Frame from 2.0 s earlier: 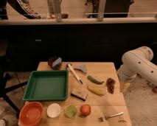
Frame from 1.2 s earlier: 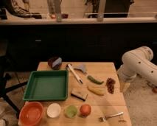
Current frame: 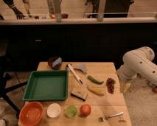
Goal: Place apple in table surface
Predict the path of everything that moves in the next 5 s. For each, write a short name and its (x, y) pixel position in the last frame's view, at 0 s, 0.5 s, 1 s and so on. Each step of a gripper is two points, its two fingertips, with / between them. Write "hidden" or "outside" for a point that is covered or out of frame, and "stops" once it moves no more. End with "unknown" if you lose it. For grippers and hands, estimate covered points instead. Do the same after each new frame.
robot's right gripper: (122, 92)/(116, 75) (118, 97)/(103, 82) (112, 106)/(92, 95) (111, 107)/(92, 96) (106, 107)/(86, 99) (101, 107)/(80, 103) (98, 108)/(77, 105) (95, 109)/(75, 106) (93, 110)/(74, 107) (93, 110)/(74, 108) (89, 110)/(78, 109)

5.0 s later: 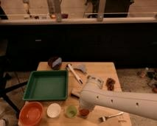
red apple: (84, 111) (84, 111) (85, 111) (86, 110) (86, 109) (88, 98) (88, 87) (88, 81) (88, 81) (96, 72) (99, 69)
robot's right gripper: (89, 110)/(78, 109) (84, 110)/(83, 110) (85, 110)/(84, 110) (86, 110)/(85, 110) (87, 108)/(86, 108) (88, 96)/(87, 96) (89, 86)/(88, 86) (88, 80)/(87, 80) (88, 80)/(87, 80) (98, 70)/(97, 70) (101, 68)/(100, 68)

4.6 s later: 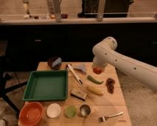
red apple: (98, 70) (99, 69) (101, 68) (102, 68) (102, 68) (102, 68) (104, 68) (105, 68) (106, 70) (106, 70) (106, 71)
robot's right gripper: (98, 70)/(97, 69) (101, 68)/(100, 68) (101, 69)/(100, 68) (102, 68)/(101, 68) (102, 68)/(101, 68) (102, 68)/(101, 68) (105, 68)/(104, 67) (106, 69)/(105, 68) (106, 70)/(104, 68) (110, 73)/(101, 66) (111, 74)/(100, 65)

